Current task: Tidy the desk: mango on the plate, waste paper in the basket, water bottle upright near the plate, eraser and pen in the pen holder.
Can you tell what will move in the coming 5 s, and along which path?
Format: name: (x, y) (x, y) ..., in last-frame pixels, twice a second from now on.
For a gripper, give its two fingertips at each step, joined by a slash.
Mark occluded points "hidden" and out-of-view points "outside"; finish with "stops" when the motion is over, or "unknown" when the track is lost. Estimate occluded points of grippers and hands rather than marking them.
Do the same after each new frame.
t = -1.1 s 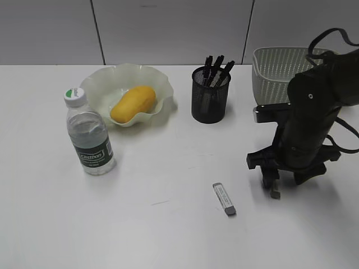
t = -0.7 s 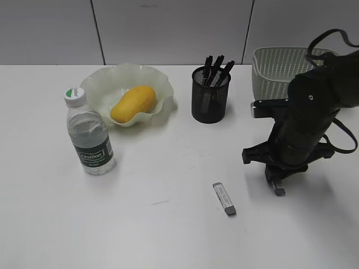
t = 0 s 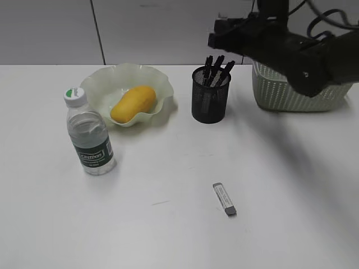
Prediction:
grey and white eraser: (224, 198) (224, 198) (224, 198) (224, 198) (224, 198) (224, 198) (224, 198) (219, 146) (215, 94) (211, 52) hidden
robot's left gripper: outside outside outside outside (102, 71)/(115, 80) (221, 185)/(255, 203) (215, 194)/(244, 198) (225, 189)/(232, 190) (247, 43)/(255, 45) (210, 53)/(216, 55) (204, 40)/(218, 44)
robot's right gripper: (219, 32)/(227, 31) (220, 44)/(246, 42) outside outside stops

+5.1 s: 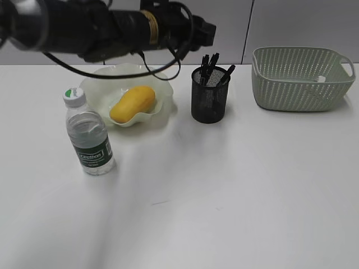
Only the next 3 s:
robot's left gripper: (200, 28)/(214, 32) (103, 18)/(123, 26) outside stops

